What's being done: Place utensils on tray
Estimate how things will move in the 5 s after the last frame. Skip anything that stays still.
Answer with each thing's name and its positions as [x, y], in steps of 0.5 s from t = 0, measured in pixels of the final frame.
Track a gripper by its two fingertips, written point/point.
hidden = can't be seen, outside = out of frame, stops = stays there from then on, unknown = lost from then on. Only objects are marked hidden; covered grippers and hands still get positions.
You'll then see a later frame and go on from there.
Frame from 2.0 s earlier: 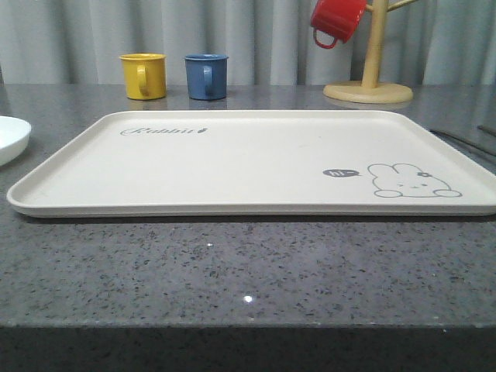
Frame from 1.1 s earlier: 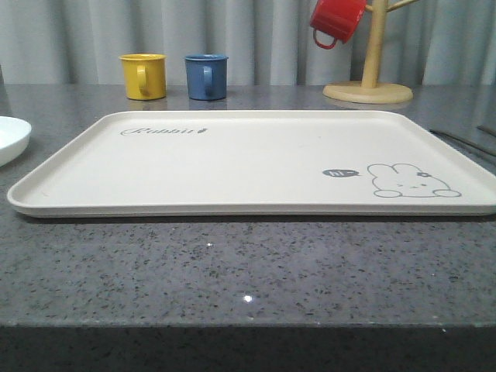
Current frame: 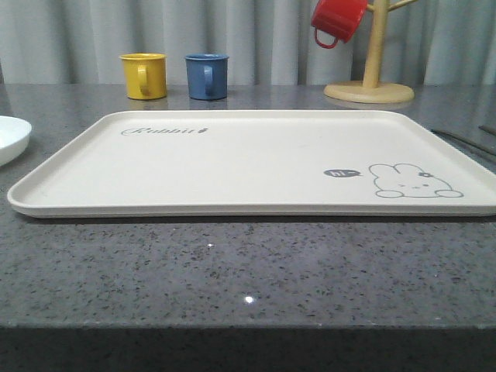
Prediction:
white plate: [11, 139] [11, 139] [11, 139] [11, 139] [11, 139] [10, 139] [18, 89] [90, 70] [154, 122] [170, 156] [170, 156]
left gripper: outside outside outside outside [8, 157]/[0, 143] [3, 159]/[0, 148] [15, 106]/[3, 95] [133, 74]/[108, 58] [220, 125]/[193, 107] [243, 180]/[216, 168] [228, 72]/[193, 65]

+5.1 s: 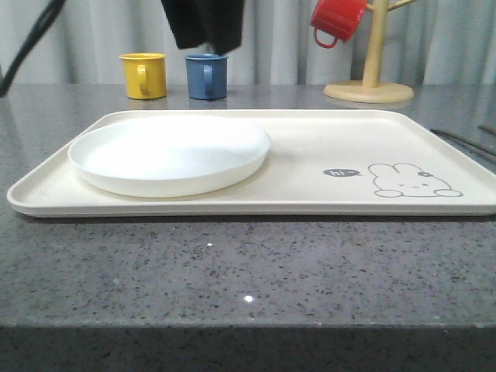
metal fork: [470, 144] [470, 144] [470, 144] [470, 144] [470, 144] [470, 144] [470, 144] [470, 144] [469, 140] [453, 113] [388, 89]
right gripper: outside outside outside outside outside outside outside [483, 139]/[494, 140] [476, 158]/[494, 160] [463, 130]/[473, 131] [363, 90]/[375, 91]

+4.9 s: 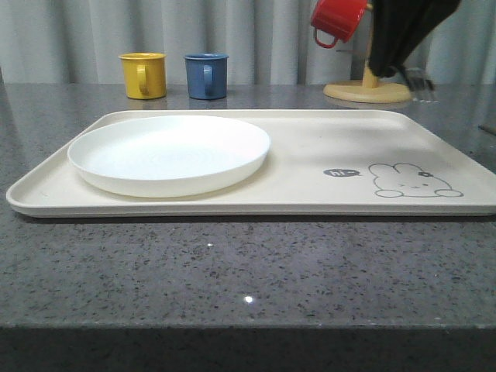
metal fork: [405, 73] [329, 146] [312, 160] stops
pair of metal chopsticks: [488, 130] [488, 130] [488, 130] [488, 130] [488, 130] [488, 130] [488, 130] hidden [398, 136] [378, 149] [365, 159]
right gripper: [377, 75]/[388, 76] [316, 145]/[327, 146] [329, 138]/[352, 139] [360, 112]/[398, 113] outside outside outside outside [391, 140]/[408, 142] [369, 153]/[387, 155] [352, 161]/[376, 163]

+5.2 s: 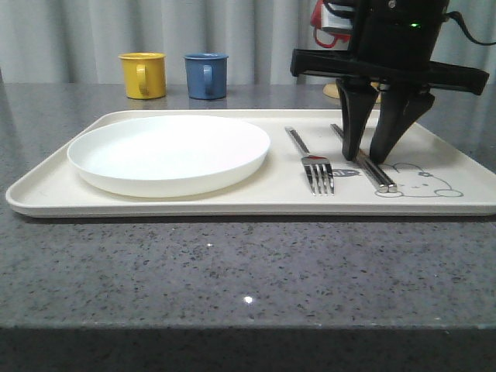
metal spoon: hidden hidden hidden hidden hidden hidden [467, 84] [439, 147] [433, 163] stops
right gripper: [350, 160]/[377, 163] [389, 112]/[437, 110] [492, 87]/[494, 87] outside outside outside [463, 93]/[475, 93] [412, 139]/[423, 139] [407, 155]/[418, 156] outside outside

